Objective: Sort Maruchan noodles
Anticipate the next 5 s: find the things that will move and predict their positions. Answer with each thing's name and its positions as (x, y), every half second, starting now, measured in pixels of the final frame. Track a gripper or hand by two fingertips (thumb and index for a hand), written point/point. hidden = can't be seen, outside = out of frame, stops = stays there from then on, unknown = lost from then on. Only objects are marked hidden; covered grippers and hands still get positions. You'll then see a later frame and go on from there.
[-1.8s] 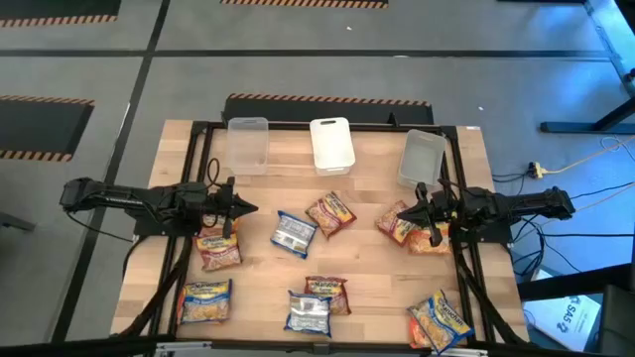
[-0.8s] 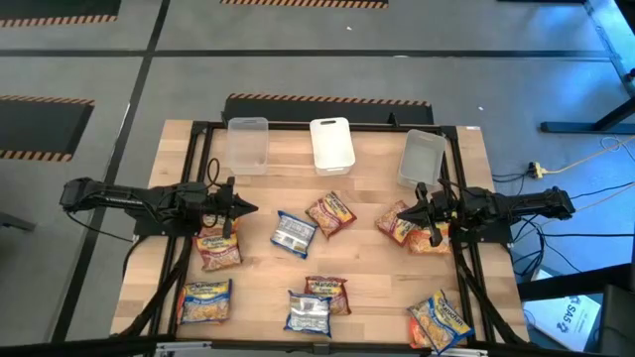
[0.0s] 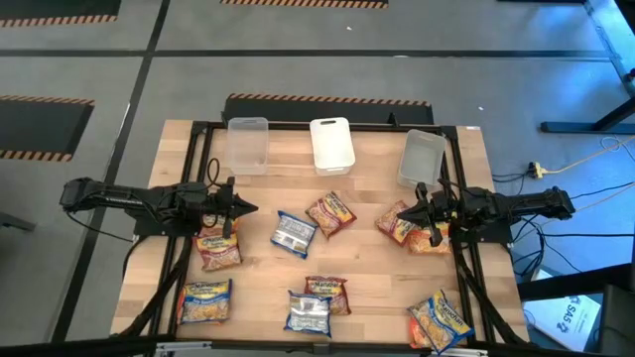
robot's left gripper: (258, 210)/(258, 210) (260, 199)/(260, 199) (258, 186)/(258, 186) (270, 190)/(271, 190) (284, 195)/(284, 195) (292, 202)/(292, 202) (313, 212)/(313, 212) (324, 224)/(324, 225) stops
robot's right gripper: (397, 218)/(397, 218) (399, 212)/(399, 212) (395, 198)/(395, 198) (377, 202)/(377, 202) (360, 205)/(364, 197) (344, 205)/(349, 198) (339, 209)/(344, 202) (339, 206)/(344, 199) (336, 209)/(341, 202) (331, 215)/(335, 209) (333, 205)/(339, 199)

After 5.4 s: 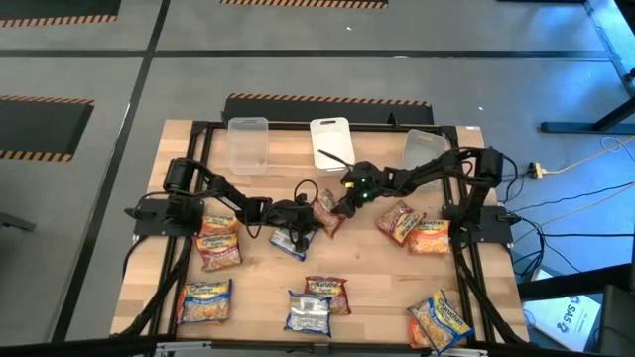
red noodle packet: (327, 213) (326, 213) (326, 209) (329, 185) (333, 137) (332, 124) (328, 123) (328, 125) stops
human hand: outside outside outside outside outside (375, 344)/(379, 330) (374, 329)/(373, 313) (373, 328)/(371, 311) (372, 326)/(369, 310) (371, 325)/(367, 308) outside
robot's left gripper: (323, 227)/(323, 227) (323, 227)/(323, 227) (313, 223)/(313, 223) (299, 219)/(299, 219) stops
robot's right gripper: (330, 212)/(336, 206) (330, 210)/(331, 208) (330, 205)/(331, 205) (337, 181)/(338, 181) (342, 131)/(342, 131) (339, 122)/(339, 122) (331, 122)/(331, 122) (334, 125)/(334, 124) (333, 129)/(333, 128) (334, 128)/(333, 125) (334, 126)/(334, 116)

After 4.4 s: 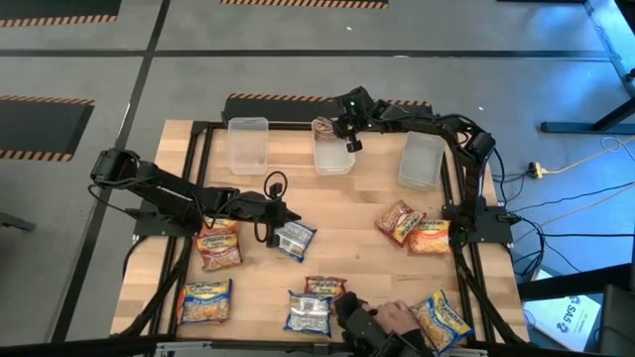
red noodle packet: (327, 296) (327, 296) (327, 296) (327, 296) (327, 296) (328, 293) (328, 279) (328, 266) (329, 265) (334, 264) (334, 271)
robot's left gripper: (301, 219)/(301, 219) (301, 220)/(301, 220) (304, 217)/(304, 218) (304, 230)/(303, 241) (295, 262)/(294, 272) (303, 280)/(302, 291) (305, 277)/(304, 288) (305, 274)/(305, 285) (315, 279)/(315, 290) (321, 267)/(322, 277) (322, 268)/(323, 279)
robot's right gripper: (334, 128)/(333, 126) (336, 124)/(336, 114) (343, 183)/(341, 172) (346, 266)/(344, 255) (344, 288)/(344, 277) (332, 298)/(331, 287) (335, 282)/(334, 272) (342, 253)/(345, 243) (348, 264)/(351, 254) (348, 281)/(349, 271) (349, 279)/(349, 269)

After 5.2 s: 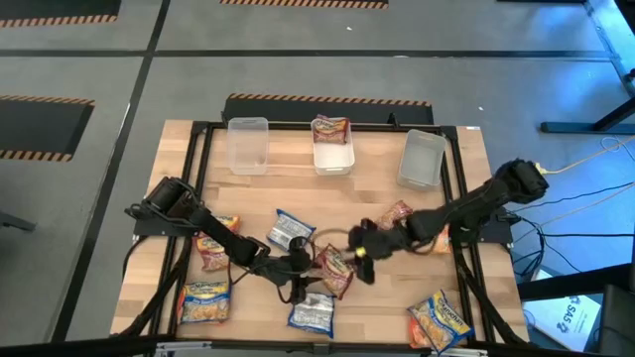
red noodle packet: (334, 271) (334, 271) (335, 270) (335, 270) (336, 269) (337, 268) (335, 257) (332, 224) (334, 180) (336, 144) (333, 139)
robot's left gripper: (321, 268)/(322, 279) (321, 269)/(321, 280) (320, 267)/(321, 278) (322, 266)/(323, 276) (322, 266)/(323, 277) (319, 269)/(319, 280) (307, 262)/(306, 274) (295, 235)/(294, 247) (293, 215)/(294, 227) stops
robot's right gripper: (344, 260)/(346, 251) (341, 262)/(346, 249) (338, 266)/(343, 254) (336, 267)/(341, 256) (337, 263)/(338, 258) (338, 262)/(339, 258) (338, 253)/(339, 248) (338, 221)/(339, 215) (341, 180)/(342, 174) (348, 143)/(349, 137) (339, 126)/(338, 121)

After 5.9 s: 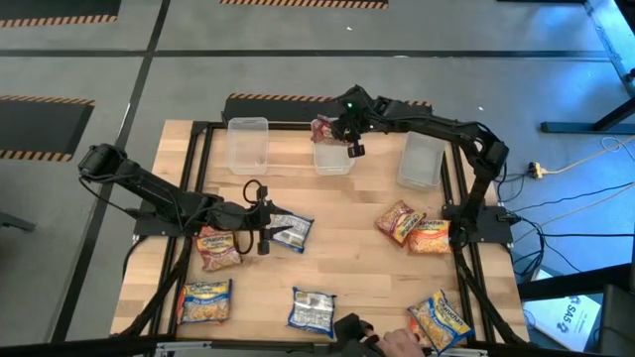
red noodle packet: (327, 130) (331, 132) (334, 134) (338, 137) stops
human hand: (373, 349)/(368, 332) (372, 349)/(368, 331) (370, 349)/(367, 329) (368, 349)/(364, 329) (365, 346)/(361, 324) (359, 349)/(357, 329) outside outside outside outside outside
robot's left gripper: (293, 215)/(293, 226) (293, 215)/(293, 226) (293, 215)/(293, 226) (293, 215)/(293, 226) (293, 220)/(293, 231) (293, 225)/(292, 237) (293, 225)/(292, 236) (294, 230)/(293, 242) (285, 246)/(284, 257) (255, 245)/(254, 256) (214, 229)/(214, 240)
robot's right gripper: (337, 134)/(336, 128) (338, 135)/(337, 130) (342, 137)/(340, 132) (343, 145)/(341, 140) (339, 143)/(338, 138) (341, 140)/(337, 127) (331, 153)/(331, 137) (321, 224)/(322, 207) (320, 273)/(322, 256) (324, 283)/(327, 266) (324, 283)/(327, 266)

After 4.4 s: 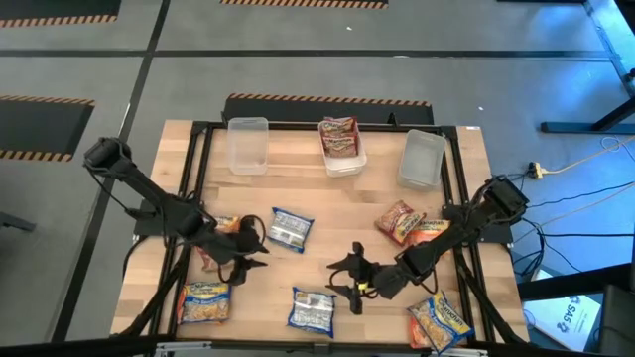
red noodle packet: (218, 251) (218, 251) (218, 251) (219, 252) (224, 255) (246, 253) (270, 255) (285, 262) stops
robot's left gripper: (268, 253)/(266, 264) (218, 230)/(218, 241) (214, 232)/(215, 242) (218, 236)/(219, 245) (225, 245)/(225, 246) (244, 243)/(244, 243) (269, 247)/(269, 247) (280, 257)/(280, 257) (287, 258)/(287, 258) stops
robot's right gripper: (325, 284)/(327, 267) (324, 282)/(327, 265) (324, 282)/(327, 265) (324, 280)/(327, 264) (324, 280)/(327, 263) (324, 283)/(327, 266) (323, 280)/(326, 264) (306, 272)/(308, 255) (289, 265)/(291, 249) (291, 266)/(293, 255) (291, 260)/(292, 255)

